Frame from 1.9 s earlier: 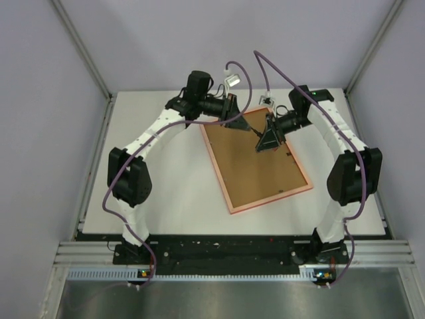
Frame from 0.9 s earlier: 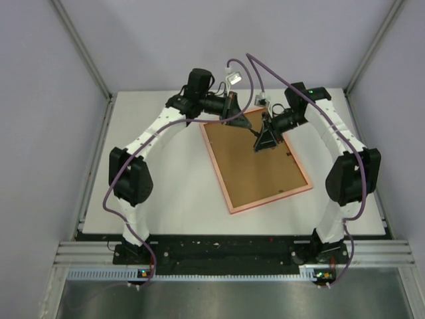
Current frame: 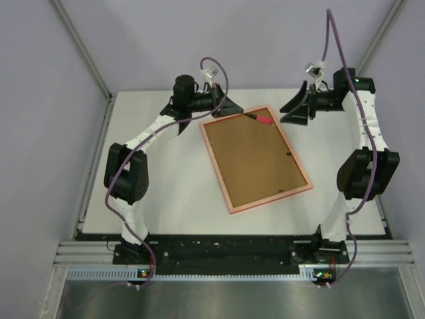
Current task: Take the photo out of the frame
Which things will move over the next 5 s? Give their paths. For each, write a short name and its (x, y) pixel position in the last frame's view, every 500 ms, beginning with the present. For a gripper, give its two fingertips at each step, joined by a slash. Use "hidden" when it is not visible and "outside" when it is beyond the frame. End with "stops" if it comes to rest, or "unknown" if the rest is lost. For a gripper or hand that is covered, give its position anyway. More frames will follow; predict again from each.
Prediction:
red-handled screwdriver: (250, 116) (257, 106) (259, 105) (261, 105) (263, 105) (264, 104) (265, 104) (266, 104) (281, 119) (302, 137) (316, 150)
robot's left gripper: (243, 110)/(243, 110) (250, 101)/(250, 101) (251, 101)/(251, 101) (257, 103)/(257, 103) (257, 100)/(257, 100) (257, 100)/(257, 100) (258, 100)/(257, 100) (259, 101)/(259, 101) (244, 102)/(245, 95) (217, 113)/(230, 113) (212, 119)/(229, 126)
robot's right gripper: (279, 121)/(279, 112) (270, 126)/(269, 118) (267, 123)/(265, 115) (265, 117)/(263, 112) (264, 117)/(263, 113) (266, 114)/(265, 111) (268, 111)/(267, 107) (269, 109)/(269, 106) (279, 111)/(279, 109) (304, 148)/(307, 145) (312, 160)/(315, 157)

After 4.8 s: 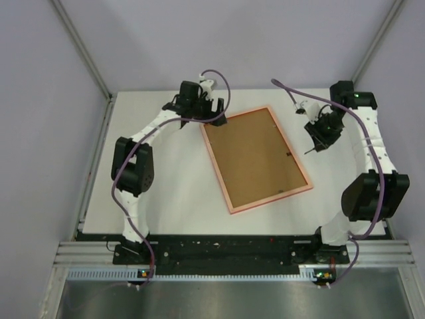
pink picture frame with brown backing: (252, 156) (252, 156) (252, 156) (252, 156) (252, 156) (252, 156) (253, 157) (255, 159) (258, 160) (260, 161) (263, 164)
red-handled screwdriver: (320, 146) (308, 160) (306, 162) (305, 162) (306, 163) (309, 167) (308, 161) (302, 155) (299, 156) (307, 162) (312, 165)
robot's left gripper: (210, 117)/(227, 121) (215, 112)/(231, 120) (220, 112)/(234, 121) (219, 113)/(230, 120) (215, 117)/(226, 126) (213, 118)/(220, 123) (215, 121)/(220, 126) (216, 122)/(221, 127) (219, 125)/(222, 128) (219, 126)/(222, 128) (219, 130)/(224, 134)
robot's right gripper: (317, 150)/(320, 147) (307, 164)/(310, 160) (305, 166)/(307, 163) (304, 167)/(306, 164) (304, 165)/(307, 163) (307, 172)/(310, 169) (307, 164)/(311, 161) (302, 156)/(305, 153) (297, 159)/(300, 156) (305, 167)/(309, 163) (303, 164)/(307, 161)

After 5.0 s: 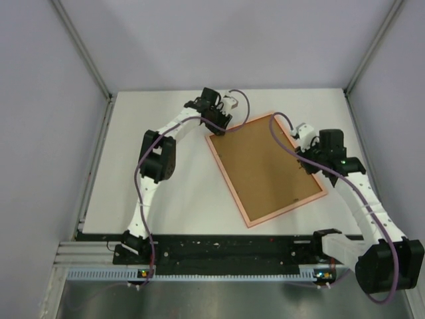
pink picture frame with brown backing: (264, 164) (262, 165) (254, 163) (257, 164) (262, 165) stops
red-handled screwdriver: (312, 165) (315, 170) (326, 169) (324, 160) (318, 154) (318, 154) (318, 151) (317, 150) (316, 149) (316, 149) (314, 151)
robot's left gripper: (219, 130)/(224, 135) (214, 133)/(217, 135) (200, 143)/(204, 144) (201, 156)/(204, 157) (204, 163)/(208, 163) (205, 164)/(208, 164) (203, 144)/(216, 145) (211, 126)/(227, 129) (213, 128)/(227, 131) (226, 130)/(226, 130) (224, 130)/(226, 130)
robot's right gripper: (303, 163)/(307, 161) (308, 169)/(312, 167) (319, 168)/(323, 166) (314, 158)/(318, 158) (319, 151)/(322, 153) (315, 154)/(317, 156) (317, 153)/(319, 154) (315, 151)/(317, 153) (314, 151)/(316, 152) (315, 148)/(317, 149) (313, 154)/(314, 155)

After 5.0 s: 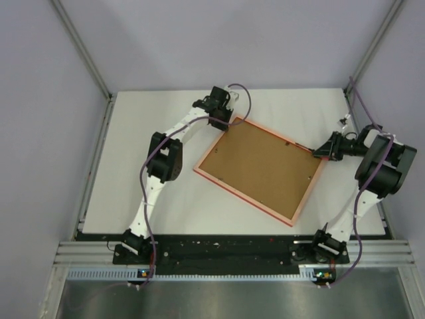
red-handled screwdriver: (313, 152) (318, 156) (317, 158) (315, 156) (315, 157) (316, 158) (319, 159) stops
robot's right gripper: (313, 154)/(314, 156) (317, 159)/(318, 161) (316, 162)/(317, 163) (314, 159)/(315, 161) (314, 161)/(314, 163) (312, 161)/(312, 163) (319, 162)/(319, 164) stops

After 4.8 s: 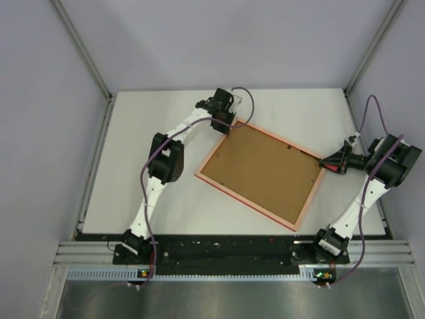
red-handled screwdriver: (320, 160) (317, 160) (315, 152) (304, 141) (288, 133) (272, 126) (275, 130) (277, 130) (277, 131) stops
robot's right gripper: (320, 163)/(320, 165) (317, 162)/(317, 165) (313, 158)/(314, 159) (305, 145)/(308, 146) (306, 129)/(309, 128) (273, 129)/(275, 127) (273, 134)/(276, 132) (275, 134)/(278, 133) (277, 136)/(279, 134) stops

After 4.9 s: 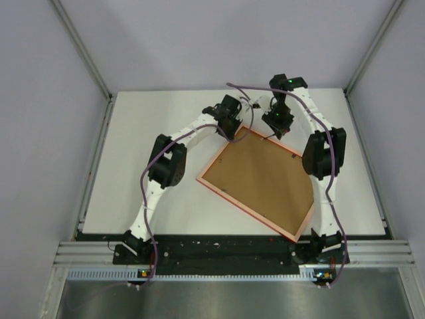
red-handled screwdriver: (277, 134) (279, 135) (280, 136) (278, 139) (276, 141) (276, 138) (269, 128) (273, 127) (275, 124) (276, 118) (276, 111)
robot's left gripper: (231, 139)/(232, 140) (227, 141)/(230, 143) (231, 117)/(244, 126) (258, 130)/(263, 140) (264, 141)/(266, 145) (269, 146)/(269, 146) (264, 135)/(265, 135) (272, 131)/(272, 131) (276, 133)/(276, 133) (274, 130)/(278, 133) (248, 125)/(259, 130)
robot's right gripper: (279, 138)/(282, 135) (288, 127)/(291, 126) (280, 141)/(282, 139) (278, 145)/(280, 143) (276, 147)/(277, 145) (276, 143)/(279, 136) (296, 121)/(299, 117) (287, 124)/(287, 120) (279, 119)/(278, 115) (279, 115)/(278, 114) (276, 118)/(277, 118)

